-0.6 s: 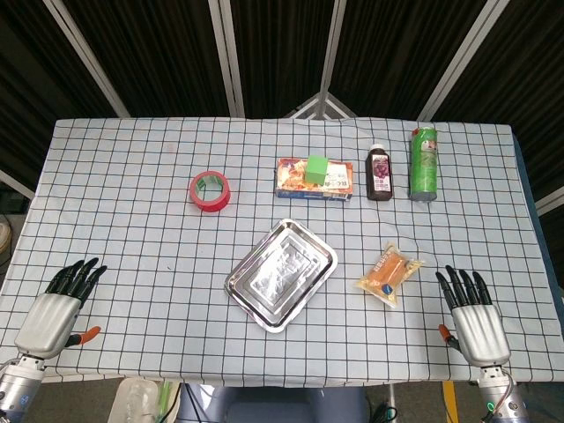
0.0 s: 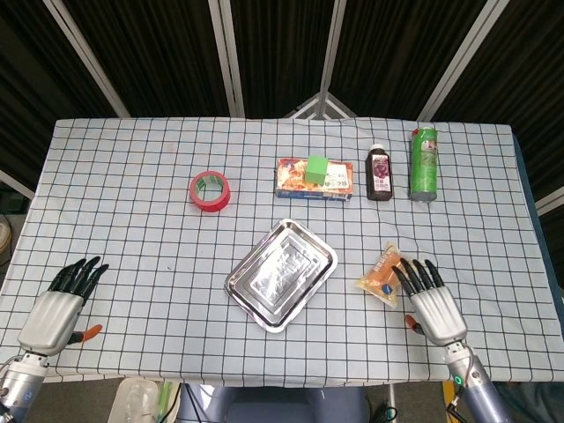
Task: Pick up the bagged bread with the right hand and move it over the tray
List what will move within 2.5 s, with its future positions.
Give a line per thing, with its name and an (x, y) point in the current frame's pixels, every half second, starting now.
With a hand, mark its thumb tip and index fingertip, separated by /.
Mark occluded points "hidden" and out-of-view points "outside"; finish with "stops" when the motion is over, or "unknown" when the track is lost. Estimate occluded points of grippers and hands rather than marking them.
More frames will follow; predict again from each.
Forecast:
bagged bread: (389, 275) (389, 275) (394, 278) (375, 272) (308, 265) (284, 267)
left robot hand: (101, 327)/(108, 265) (98, 324)/(102, 263) (98, 324)/(102, 263) (100, 325)/(105, 263) (95, 322)/(98, 260) (95, 321)/(98, 259)
right robot hand: (407, 316)/(393, 266) (382, 302)/(361, 257) (378, 296)/(368, 271) (358, 290)/(345, 270) (290, 284)/(277, 266) (267, 289)/(249, 256)

